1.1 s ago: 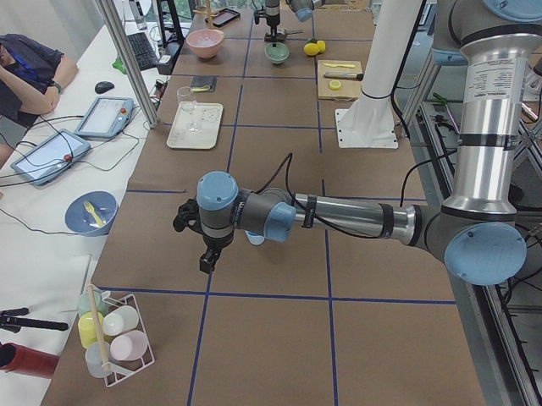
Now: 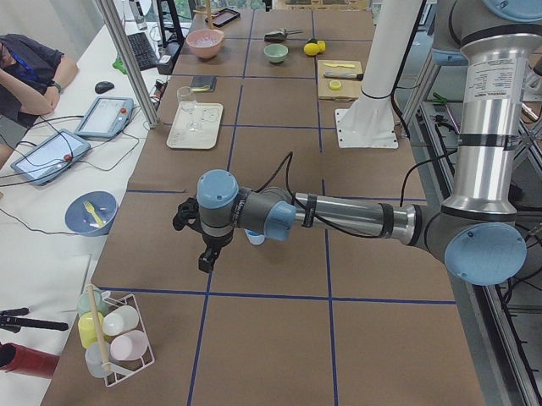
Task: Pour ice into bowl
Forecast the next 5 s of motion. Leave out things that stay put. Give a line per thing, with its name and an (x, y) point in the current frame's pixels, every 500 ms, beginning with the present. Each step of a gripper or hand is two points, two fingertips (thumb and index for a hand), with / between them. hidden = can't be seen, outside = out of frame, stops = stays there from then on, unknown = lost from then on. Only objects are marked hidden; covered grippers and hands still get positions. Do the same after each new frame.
person's hand: outside outside outside (19, 43)/(23, 37) (12, 42)/(14, 35) (4, 40)/(5, 34) (5, 47)/(2, 43) (6, 42)/(2, 39) (6, 41)/(1, 38) (4, 44)/(0, 41) (3, 46)/(0, 42)
robot's left gripper: (211, 268)/(226, 242) (212, 274)/(226, 248) (222, 289)/(233, 260) (228, 294)/(237, 264) stops
robot's right gripper: (269, 14)/(266, 5) (273, 2)/outside stops

